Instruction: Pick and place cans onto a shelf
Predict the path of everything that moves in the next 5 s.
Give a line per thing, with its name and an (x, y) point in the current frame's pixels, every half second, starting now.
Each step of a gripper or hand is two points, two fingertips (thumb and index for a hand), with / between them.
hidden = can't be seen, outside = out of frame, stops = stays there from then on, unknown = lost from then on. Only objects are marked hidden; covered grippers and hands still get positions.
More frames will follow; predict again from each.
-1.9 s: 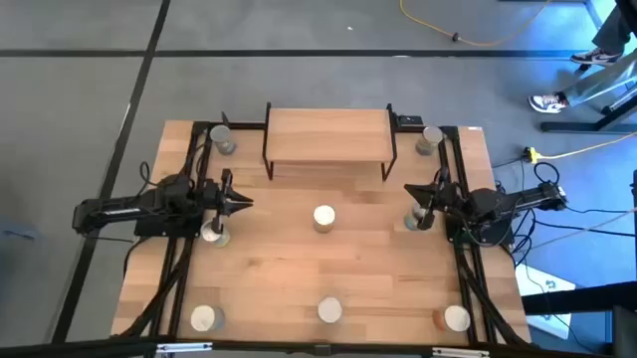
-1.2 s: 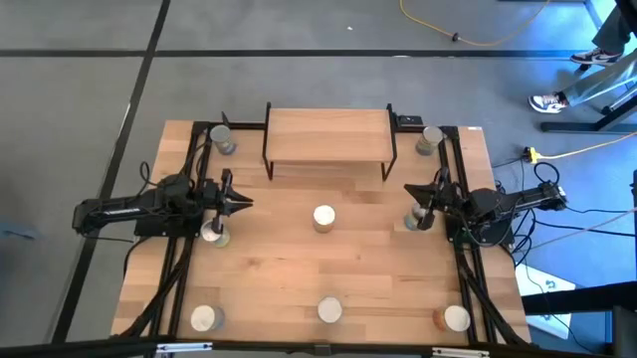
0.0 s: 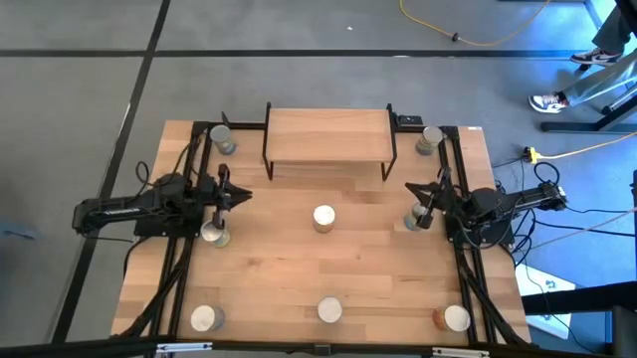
robot's right gripper: (405, 184)/(406, 183) (425, 164)/(426, 164) (428, 172)/(428, 171) (419, 198)/(419, 198) (422, 210)/(425, 205) (411, 224)/(415, 219) (410, 227)/(415, 221) (411, 224)/(415, 218) (418, 224)/(422, 218) (419, 221)/(420, 221) (414, 214)/(414, 214)

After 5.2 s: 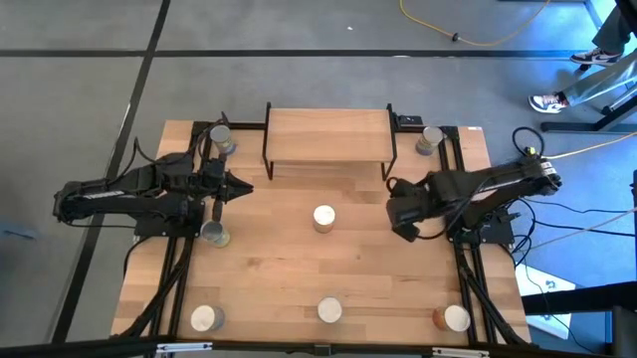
can with teal label: hidden (375, 181) (369, 125) hidden hidden hidden hidden (378, 116) stops
robot's right gripper: (410, 208)/(410, 208) (385, 183)/(385, 183) (376, 124)/(376, 124) (375, 116)/(375, 116) (378, 120)/(378, 120) (377, 121)/(378, 119) (374, 112)/(376, 109) (393, 96)/(394, 95) (418, 99)/(418, 99) (427, 121)/(427, 121) (438, 125)/(442, 123)

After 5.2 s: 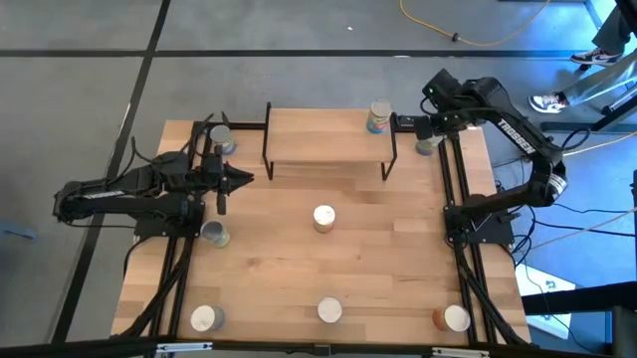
can with pale blue and yellow label: (429, 140) (429, 140) (429, 140) (429, 140) (429, 140) (435, 139) (439, 135) (430, 128) hidden hidden (380, 146)
robot's right gripper: (438, 130)/(444, 129) (425, 135)/(431, 134) (424, 134)/(430, 133) (422, 139)/(428, 138) (424, 140)/(427, 139) (426, 138)/(426, 138) (432, 129)/(432, 129) (423, 122)/(423, 122) (397, 140)/(397, 140) (373, 142)/(373, 142) (371, 142)/(371, 142)

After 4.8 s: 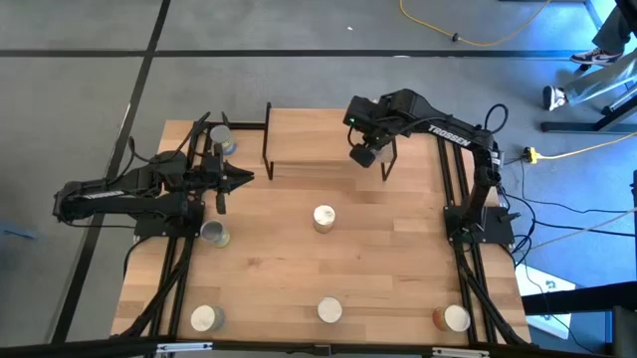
robot's left gripper: (255, 175)/(255, 177) (255, 175)/(255, 177) (255, 175)/(255, 177) (255, 175)/(255, 177) (255, 175)/(255, 177) (255, 175)/(255, 177) (255, 180)/(255, 183) (256, 182)/(255, 185) (261, 172)/(261, 175) (291, 201)/(290, 204) (312, 220)/(311, 223)
robot's right gripper: (372, 140)/(372, 140) (373, 140)/(373, 140) (372, 140)/(373, 140) (372, 141)/(374, 139) (363, 137)/(365, 134) (364, 154)/(365, 150) (388, 196)/(388, 193) (420, 252)/(420, 248) (447, 282)/(447, 278) (436, 272)/(436, 268) (436, 272)/(436, 268)

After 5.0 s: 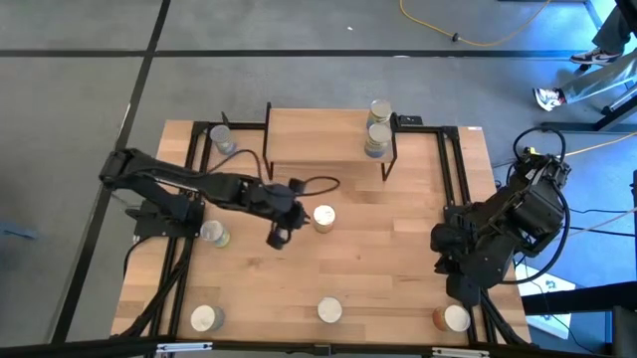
can with orange-red label: (323, 219) (323, 219) (323, 219) (323, 219) (323, 219) (323, 219) (324, 219) (324, 219) (326, 211) (332, 169) (338, 126)
robot's left gripper: (312, 220)/(311, 223) (319, 226)/(318, 229) (321, 222)/(319, 224) (321, 224)/(319, 226) (321, 223)/(319, 225) (321, 222)/(319, 225) (322, 224)/(320, 226) (324, 224)/(323, 226) (327, 224)/(327, 224) (342, 174)/(342, 174) (340, 119)/(340, 119)
robot's right gripper: (436, 272)/(436, 268) (435, 271)/(435, 267) (434, 270)/(434, 266) (426, 261)/(426, 257) (426, 261)/(426, 257) (426, 261)/(426, 257) (426, 261)/(426, 257) (426, 261)/(426, 257) (425, 260)/(426, 256) (425, 260)/(425, 256) (413, 241)/(414, 237)

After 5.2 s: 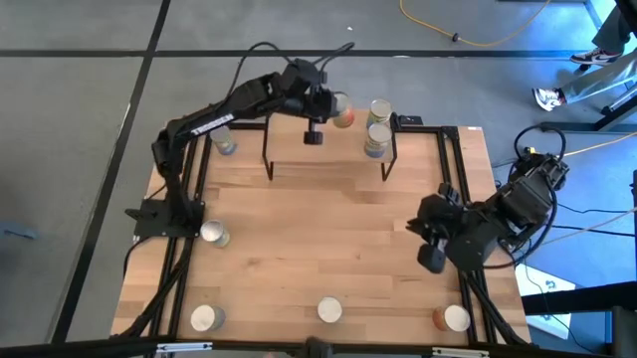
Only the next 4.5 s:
can with orange-red label: (340, 109) (342, 117) (344, 116) (348, 117) (347, 119) stops
human hand: outside (297, 356)/(307, 344) (301, 356)/(312, 344) (310, 356)/(318, 350) (308, 356)/(316, 352) (304, 356)/(312, 354) outside outside outside (305, 356)/(312, 353)
robot's left gripper: (339, 114)/(339, 114) (343, 122)/(343, 122) (345, 115)/(345, 117) (351, 119)/(351, 119) (346, 123)/(346, 123) (348, 123)/(348, 124) (348, 122)/(348, 123) (348, 119)/(348, 119) (337, 137)/(337, 137) (343, 126)/(343, 126)
robot's right gripper: (406, 227)/(408, 223) (398, 207)/(400, 203) (397, 201)/(399, 197) stops

